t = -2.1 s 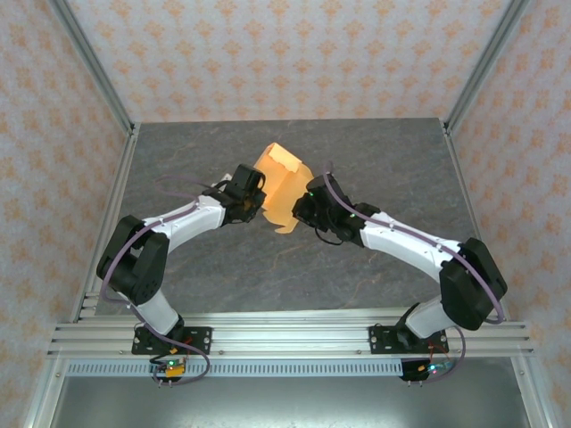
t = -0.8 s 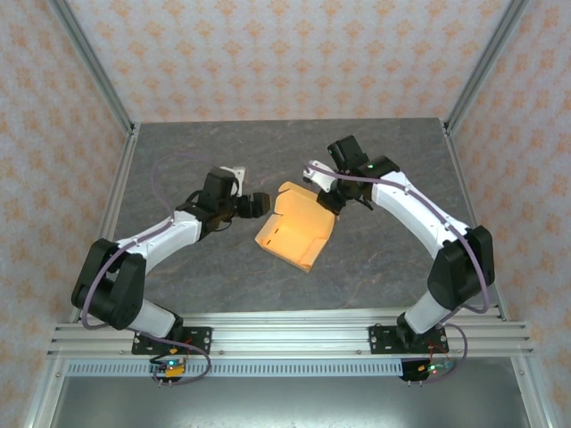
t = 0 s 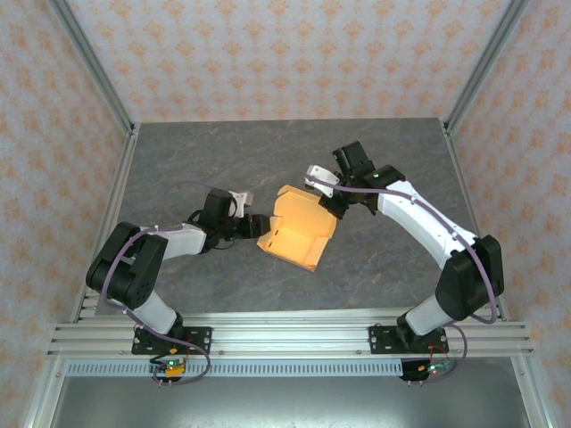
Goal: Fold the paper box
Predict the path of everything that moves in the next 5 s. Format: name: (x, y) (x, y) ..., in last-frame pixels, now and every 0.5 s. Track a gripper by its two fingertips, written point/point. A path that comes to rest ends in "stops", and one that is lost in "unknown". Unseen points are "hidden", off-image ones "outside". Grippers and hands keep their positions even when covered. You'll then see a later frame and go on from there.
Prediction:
orange paper box: (298, 228) (294, 230) (290, 231) (288, 231) (285, 227) (281, 215) (277, 195) (271, 183) (270, 184) (273, 185) (275, 186)
robot's left gripper: (259, 226)/(271, 225) (265, 227)/(271, 227) (266, 231)/(273, 232) (262, 234)/(269, 237) (264, 233)/(266, 234) (259, 225)/(260, 225) (258, 211)/(259, 211) (259, 200)/(260, 200) (253, 205)/(255, 204) (254, 206)/(255, 206) (256, 209)/(257, 208)
robot's right gripper: (322, 200)/(322, 200) (319, 200)/(319, 200) (315, 202)/(315, 202) (310, 199)/(310, 199) (307, 199)/(307, 199) (318, 187)/(334, 178) (319, 215)/(333, 218) (301, 204)/(319, 204) (299, 200)/(319, 202) (298, 198)/(310, 198) (306, 201)/(307, 201)

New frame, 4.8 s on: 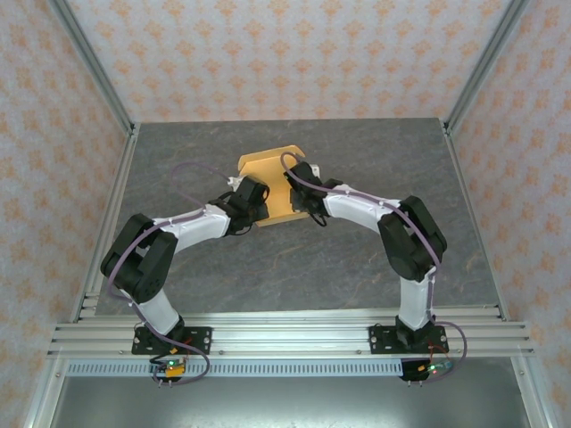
robot's right gripper: (302, 199)/(307, 199) (306, 203)/(309, 202) (310, 201)/(324, 202) (297, 198)/(314, 198) (300, 194)/(313, 194) (306, 201)/(310, 201) (308, 204)/(316, 204) (301, 203)/(314, 203) (302, 205)/(314, 205) (309, 213)/(313, 212) (307, 203)/(323, 204)

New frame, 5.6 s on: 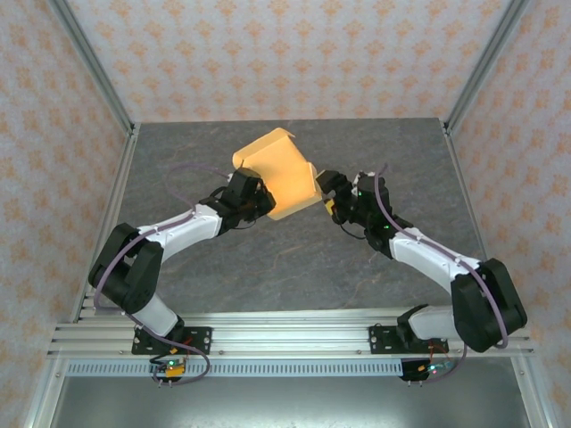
orange paper box: (277, 175) (277, 176) (278, 175) (285, 167) (293, 160) (300, 151) (305, 141) (308, 132) (303, 136) (297, 138) (294, 141)
robot's left gripper: (270, 201)/(271, 201) (274, 205)/(275, 204) (274, 207)/(275, 206) (274, 207)/(275, 206) (268, 206)/(280, 199) (257, 190)/(272, 178) (274, 167)/(278, 155) (279, 158)/(278, 146) (279, 155)/(280, 149) (274, 159)/(278, 150) (270, 154)/(273, 145)
robot's right gripper: (317, 179)/(325, 199) (307, 166)/(314, 185) (306, 171)/(317, 186) (307, 176)/(314, 185) (307, 178)/(315, 186) (330, 156)/(335, 164) (336, 139)/(336, 147) (333, 140)/(331, 148) (326, 142)/(325, 150) (320, 146)/(319, 154) (318, 147)/(317, 155)

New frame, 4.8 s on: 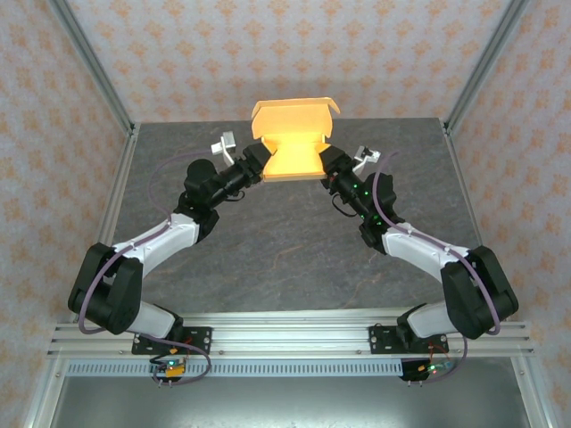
orange paper box: (294, 140) (295, 142) (291, 147) (293, 167) (295, 187) (297, 207) (297, 205) (296, 204) (295, 205) (298, 209) (300, 213)
robot's left gripper: (272, 157)/(275, 147) (270, 153)/(271, 147) (262, 164)/(268, 153) (239, 180)/(254, 170) (231, 189)/(250, 180) (246, 187)/(269, 186) (257, 183)/(276, 184) (260, 186)/(273, 187) (270, 184)/(276, 185) (275, 198)/(280, 197) (272, 213)/(283, 213)
robot's right gripper: (318, 147)/(317, 155) (318, 146)/(317, 154) (316, 154)/(317, 162) (311, 192)/(315, 201) (315, 201)/(321, 218) (324, 195)/(339, 207) (316, 189)/(330, 193) (315, 191)/(324, 193) (316, 193)/(322, 194) (316, 200)/(320, 202) (319, 207)/(329, 210)

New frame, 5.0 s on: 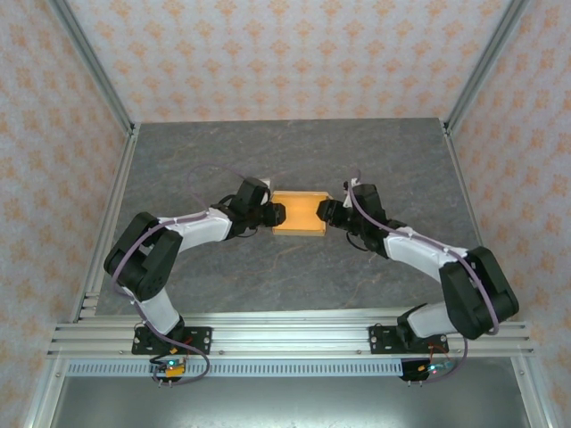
robot's left gripper: (272, 213)/(283, 213) (264, 210)/(280, 209) (252, 180)/(272, 174) (267, 195)/(283, 186) (281, 195)/(291, 185) (261, 201)/(276, 187) (264, 222)/(277, 204) (276, 223)/(281, 211) (267, 227)/(276, 218) (267, 226)/(278, 221) (261, 220)/(275, 216)
robot's right gripper: (319, 207)/(329, 210) (333, 202)/(348, 209) (331, 169)/(346, 183) (319, 181)/(331, 198) (316, 186)/(323, 200) (316, 190)/(323, 203) (315, 190)/(321, 202) (313, 192)/(317, 200) (318, 201)/(327, 212) (325, 193)/(338, 200) (314, 214)/(325, 216)

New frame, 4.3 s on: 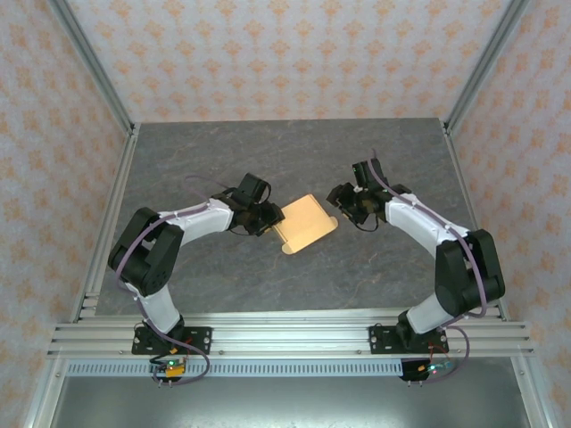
orange paper box: (304, 223) (301, 221) (297, 219) (294, 217) (294, 214) (294, 211) (293, 210) (293, 210) (292, 208) (288, 203) (282, 198)
robot's left gripper: (271, 227)/(280, 220) (266, 224)/(277, 220) (258, 223)/(273, 219) (266, 221)/(272, 219) (270, 217)/(275, 214) (267, 216)/(275, 212) (262, 216)/(272, 211) (265, 214)/(270, 212) (265, 214)/(267, 212) stops
robot's right gripper: (331, 201)/(342, 211) (315, 209)/(327, 212) (311, 215)/(320, 217) (314, 210)/(329, 215) (313, 212)/(326, 217) (313, 217)/(323, 220) (314, 215)/(325, 218) (314, 202)/(327, 207) (318, 199)/(331, 208) (306, 189)/(317, 200) (307, 188)/(317, 199)

